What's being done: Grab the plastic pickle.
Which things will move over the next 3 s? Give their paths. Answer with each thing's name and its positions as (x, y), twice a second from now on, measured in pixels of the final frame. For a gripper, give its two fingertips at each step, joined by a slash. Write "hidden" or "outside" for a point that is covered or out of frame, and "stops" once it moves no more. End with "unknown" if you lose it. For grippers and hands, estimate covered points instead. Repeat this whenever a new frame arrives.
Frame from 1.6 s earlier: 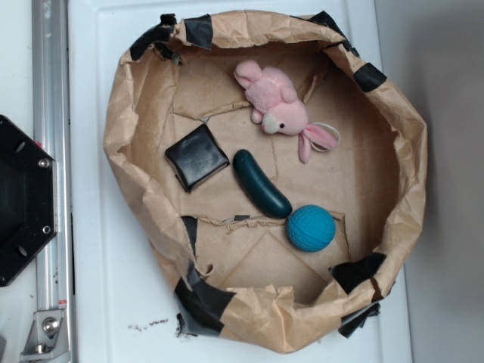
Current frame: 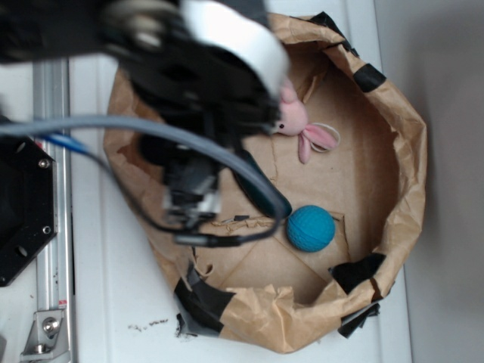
dark green plastic pickle: (261, 185) hidden hidden hidden hidden hidden (172, 160)
pink plush bunny: (281, 107) (280, 112) (279, 117) stops
robot gripper: (185, 98)/(157, 151) (218, 126)/(197, 171) (250, 154)/(237, 192) (241, 163)/(231, 197) (208, 150)/(200, 186) (186, 132)/(180, 170) (188, 141)/(181, 180)

